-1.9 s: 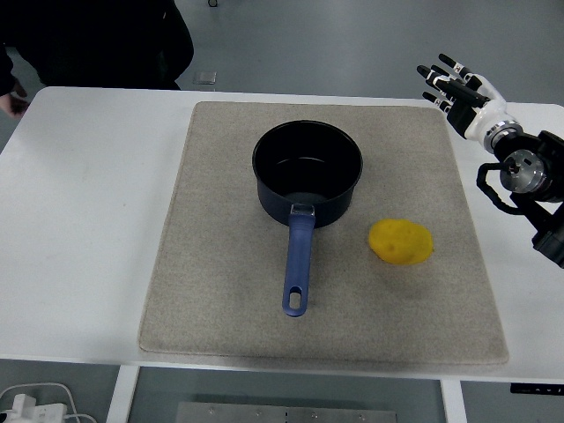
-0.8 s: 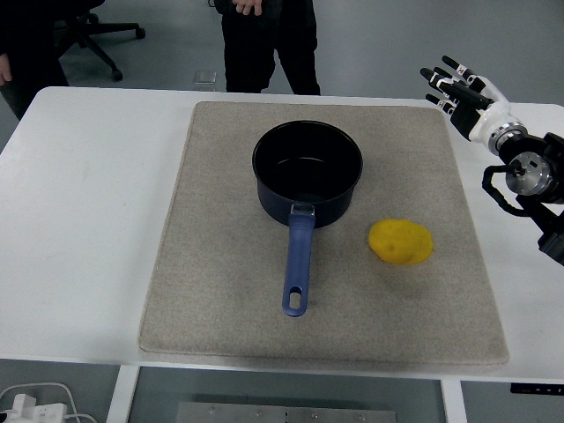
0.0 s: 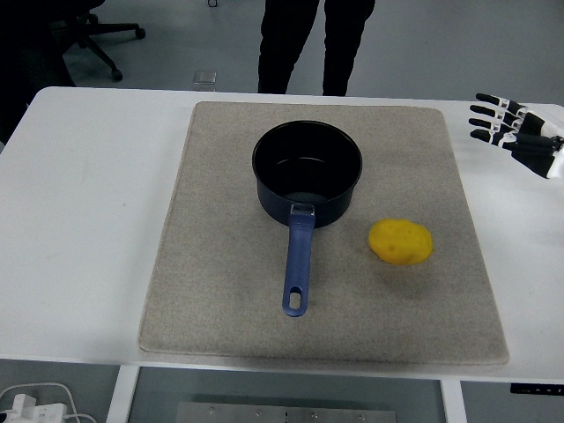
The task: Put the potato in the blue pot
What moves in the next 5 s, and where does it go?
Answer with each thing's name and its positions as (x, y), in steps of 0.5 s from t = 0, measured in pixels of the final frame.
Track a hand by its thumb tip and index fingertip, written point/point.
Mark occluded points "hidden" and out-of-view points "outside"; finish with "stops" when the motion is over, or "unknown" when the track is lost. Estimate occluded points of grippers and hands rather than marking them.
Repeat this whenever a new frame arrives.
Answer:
black and white robot hand: (474, 134)/(477, 96) (467, 190)/(461, 137) (460, 243)/(447, 182) (459, 247)/(442, 187) (437, 235)/(416, 168) (398, 234)/(376, 168) (395, 249)/(372, 186) (390, 253)/(370, 199) (389, 260)/(370, 207) (387, 266)/(369, 220) (385, 269)/(369, 234)

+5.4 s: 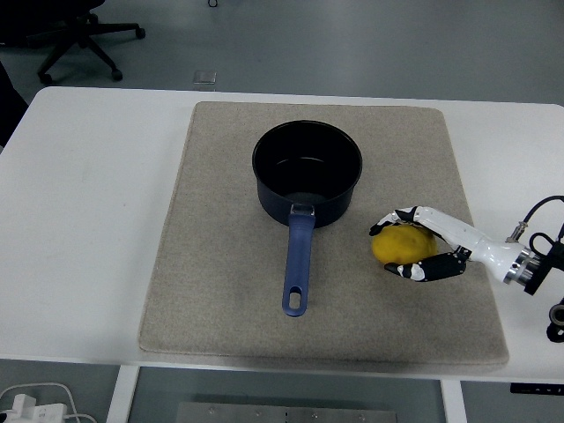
yellow potato: (405, 245) (403, 189) (372, 149) (319, 144) (295, 141) (284, 135) (289, 142) (294, 152) (294, 159) (301, 166) (301, 166)
black and white robot hand: (384, 266)/(370, 234) (383, 213)/(368, 178) (353, 175)/(336, 140) (300, 171)/(281, 138) (275, 166)/(258, 134) (264, 158)/(248, 126) (268, 162)/(256, 132) (276, 167)/(263, 132) (291, 150)/(274, 98) (339, 100)/(334, 43) (400, 52)/(416, 15)

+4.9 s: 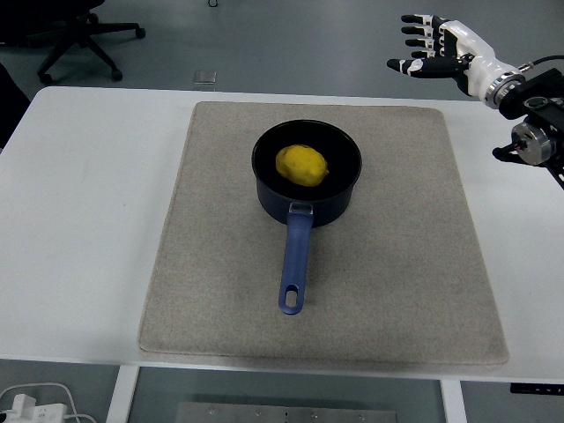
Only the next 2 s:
black and white robot hand: (387, 63)/(402, 18) (438, 20)/(457, 9) (449, 7)/(462, 4) (442, 23)/(460, 14) (434, 36)/(455, 21)

